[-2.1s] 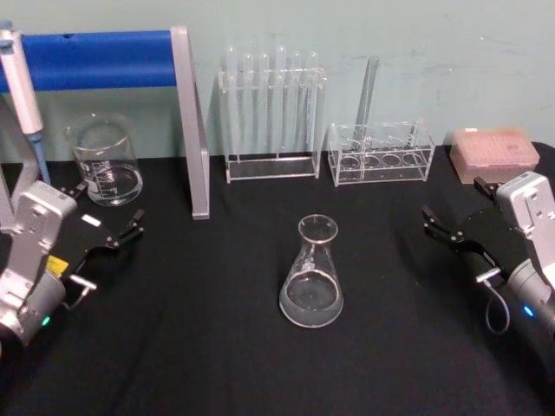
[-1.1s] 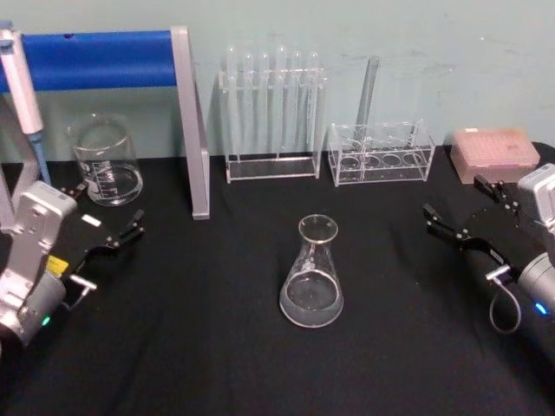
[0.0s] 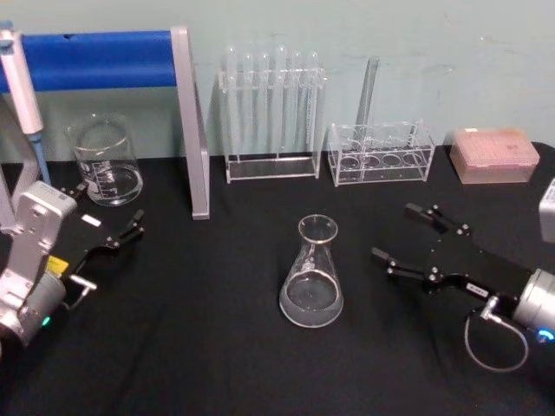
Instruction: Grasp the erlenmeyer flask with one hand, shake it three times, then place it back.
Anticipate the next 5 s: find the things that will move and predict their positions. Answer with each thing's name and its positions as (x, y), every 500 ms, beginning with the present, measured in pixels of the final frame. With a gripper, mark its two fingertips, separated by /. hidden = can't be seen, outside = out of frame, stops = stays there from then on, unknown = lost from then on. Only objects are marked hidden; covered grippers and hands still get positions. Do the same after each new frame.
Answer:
glass Erlenmeyer flask: (312, 274) (312, 274) (312, 274) (312, 274) (312, 274) (312, 274) (312, 274) (312, 274) (312, 275) (317, 262) (324, 239)
robot's right gripper: (377, 255)/(409, 212) (342, 271)/(369, 227) (319, 270)/(344, 227) (305, 265)/(330, 223) (296, 263)/(321, 221) (296, 262)/(321, 221) (296, 262)/(321, 220) (298, 257)/(317, 225) (302, 250)/(314, 231) (302, 250)/(314, 231) (319, 209)/(333, 191)

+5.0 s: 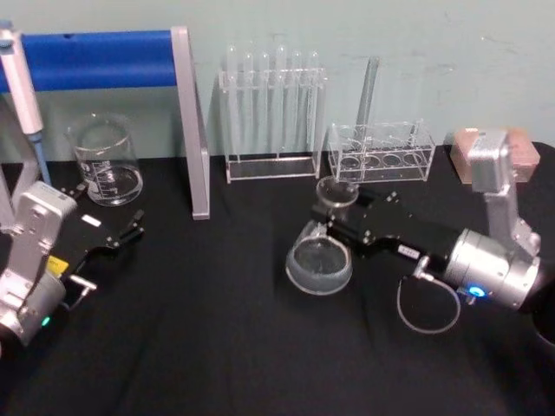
glass Erlenmeyer flask: (324, 239) (358, 200) (390, 197) (368, 206) (301, 230) (343, 207) (393, 186) (388, 190) (302, 222) (323, 215) (411, 183)
robot's right gripper: (319, 209)/(333, 191) (357, 165)/(376, 150) (391, 160)/(412, 149) (373, 166)/(393, 154) (258, 219)/(272, 198) (260, 210)/(275, 189) (401, 150)/(423, 140) (409, 148)/(432, 138) (278, 194)/(296, 175) (288, 186)/(306, 168) (430, 144)/(453, 135)

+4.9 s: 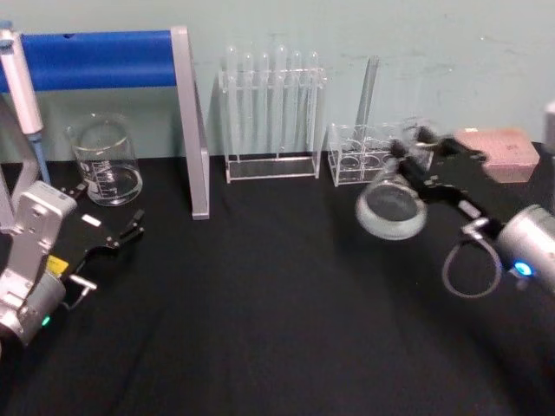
glass Erlenmeyer flask: (401, 184) (450, 180) (344, 207) (290, 224) (349, 204) (433, 185) (392, 195) (300, 223) (293, 227) (298, 234) (300, 248)
robot's right gripper: (408, 146)/(430, 136) (450, 144)/(474, 136) (317, 178)/(336, 162) (265, 201)/(281, 181) (376, 152)/(397, 140) (482, 142)/(508, 135) (387, 155)/(409, 143) (279, 195)/(296, 177) (291, 192)/(308, 174) (292, 201)/(308, 182) (291, 220)/(305, 200)

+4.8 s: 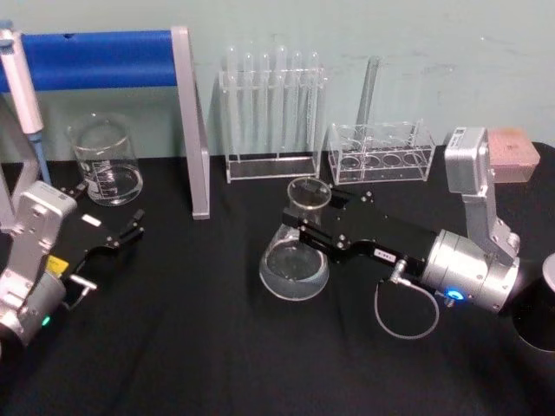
glass Erlenmeyer flask: (297, 243) (303, 256) (303, 263) (304, 270) (306, 275) (306, 278) stops
robot's right gripper: (291, 213)/(305, 193) (294, 228)/(307, 209) (297, 235)/(310, 216) (295, 242)/(307, 223) (296, 248)/(308, 229) (296, 251)/(307, 232) (294, 255)/(306, 236) (294, 256)/(306, 236) (294, 255)/(306, 236) (290, 262)/(309, 230) (288, 268)/(313, 226)

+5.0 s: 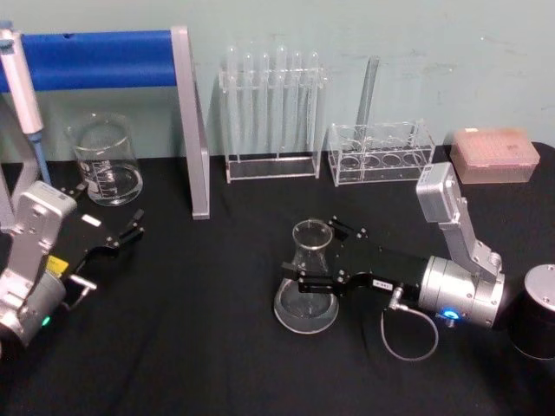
robot's right gripper: (288, 268)/(313, 226) (288, 268)/(313, 226) (299, 271)/(324, 227) (328, 279)/(354, 234) (375, 237)/(412, 202) (396, 193)/(443, 174) (399, 202)/(448, 187) (398, 214)/(446, 200) stops

